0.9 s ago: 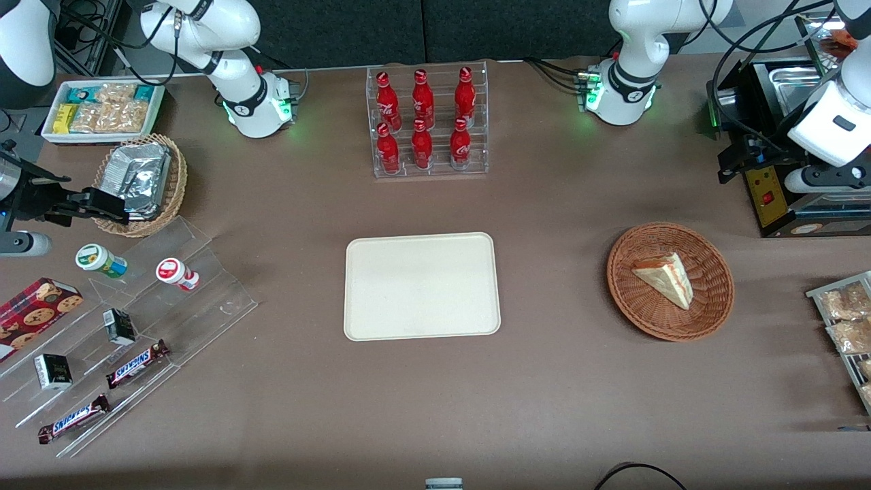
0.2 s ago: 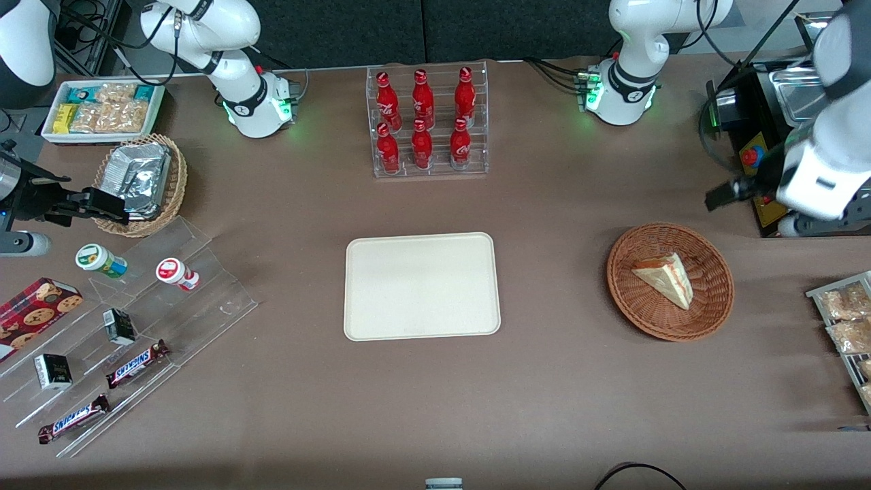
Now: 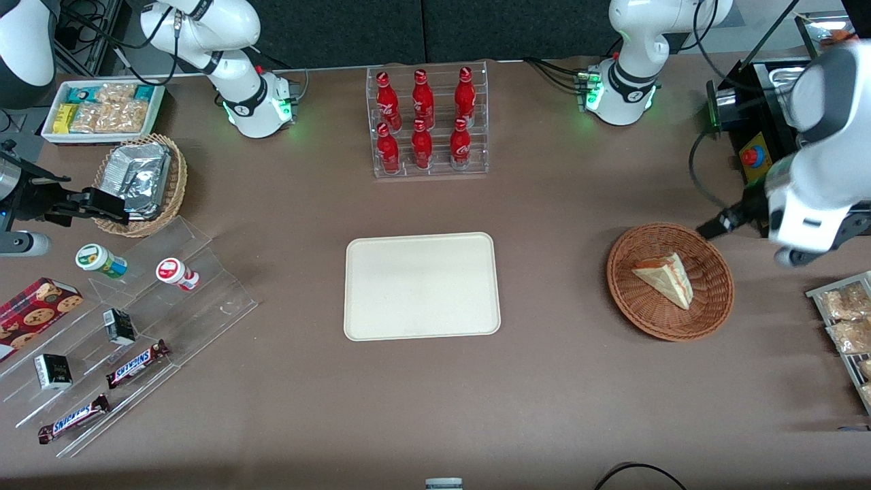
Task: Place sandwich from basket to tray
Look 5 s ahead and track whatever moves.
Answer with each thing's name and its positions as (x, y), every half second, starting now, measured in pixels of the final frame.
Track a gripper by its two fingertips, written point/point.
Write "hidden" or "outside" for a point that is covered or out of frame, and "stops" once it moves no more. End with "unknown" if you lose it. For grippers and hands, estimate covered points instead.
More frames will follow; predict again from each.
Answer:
triangular sandwich: (666, 279) (666, 279) (666, 279) (666, 279) (671, 278) hidden hidden hidden (435, 279) stops
gripper: (702, 231)/(741, 208) (673, 272)/(700, 242) (669, 279)/(692, 251) (657, 288)/(677, 262) (671, 283)/(679, 272) (644, 280)/(654, 271) (519, 259)/(527, 256) (453, 260)/(459, 259) (434, 266)/(440, 266) (435, 280)/(442, 280) (425, 288)/(457, 288)

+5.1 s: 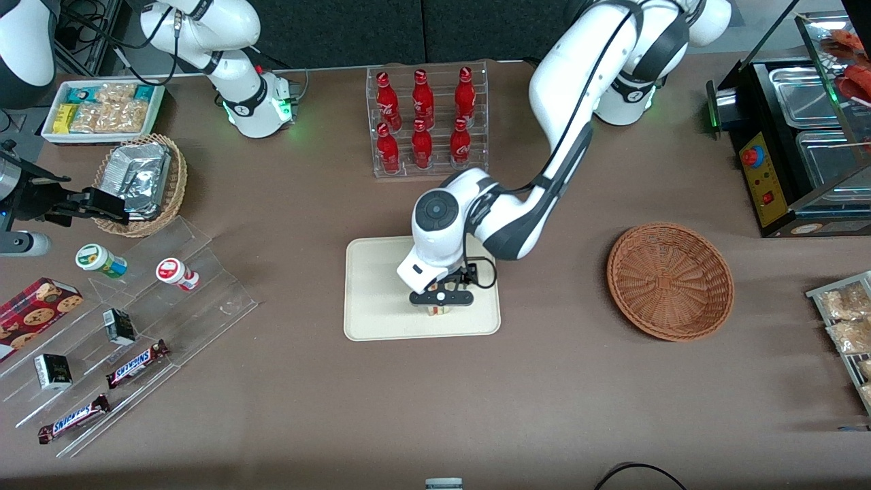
gripper: (425, 287)/(463, 287) (476, 282)/(519, 278) (602, 262)/(647, 262) (687, 238)/(732, 239) (726, 206)/(778, 207) (733, 204)/(787, 204) (737, 206)/(792, 206) (735, 207)/(791, 206) (728, 204)/(784, 203) (727, 204)/(783, 204) (740, 184)/(799, 184)

